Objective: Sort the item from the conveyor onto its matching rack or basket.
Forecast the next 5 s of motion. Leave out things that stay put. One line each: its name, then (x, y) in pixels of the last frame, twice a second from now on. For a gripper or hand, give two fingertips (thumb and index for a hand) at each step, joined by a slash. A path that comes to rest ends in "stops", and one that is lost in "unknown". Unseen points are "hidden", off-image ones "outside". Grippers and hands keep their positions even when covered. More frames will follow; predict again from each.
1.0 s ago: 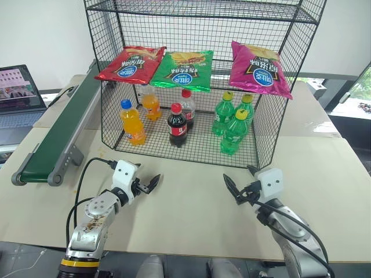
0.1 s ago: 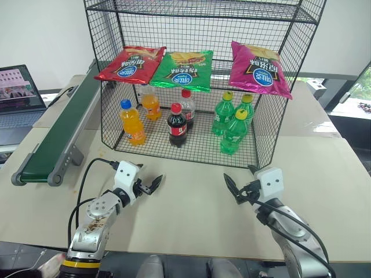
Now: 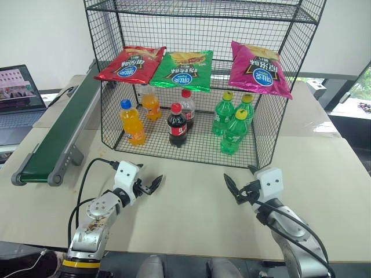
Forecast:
red chip bag: (132, 65) (119, 61) (67, 47) (88, 77) (72, 91) (66, 105) (53, 124) (39, 150) (33, 160) (60, 116) (87, 71)
green chip bag: (184, 71) (192, 71) stops
left gripper: (143, 164)/(163, 175) (144, 164)/(163, 175) (143, 163)/(162, 174) (137, 164)/(157, 173) (89, 166)/(108, 161) (23, 167)/(28, 167) outside outside (12, 168)/(21, 190) (48, 115)/(54, 131) (84, 62)/(86, 72)
right gripper: (224, 173)/(248, 165) (223, 171)/(247, 163) (221, 172)/(245, 164) (220, 171)/(243, 162) (179, 163)/(194, 140) (159, 175)/(163, 143) (153, 175)/(154, 138) (156, 179)/(152, 138) (158, 178)/(153, 135) (162, 162)/(164, 123) (167, 145)/(175, 110)
human hand: outside (93, 51)/(109, 61) (52, 39)/(59, 42) (68, 81)/(74, 93) outside outside outside outside outside outside outside

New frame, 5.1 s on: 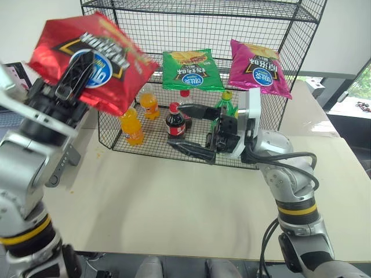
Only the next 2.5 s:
red chip bag: (93, 63) (113, 57) (120, 66) (136, 66) (134, 59) (136, 59)
left gripper: (92, 52)/(93, 60) (120, 49)/(120, 55) (119, 60)/(120, 66) (127, 66)/(127, 70) (126, 52)/(127, 61) (121, 38)/(125, 70)
right gripper: (168, 141)/(177, 108) (171, 114)/(192, 80) (176, 111)/(198, 80) (173, 111)/(196, 79) (175, 93)/(202, 62) (177, 96)/(203, 67)

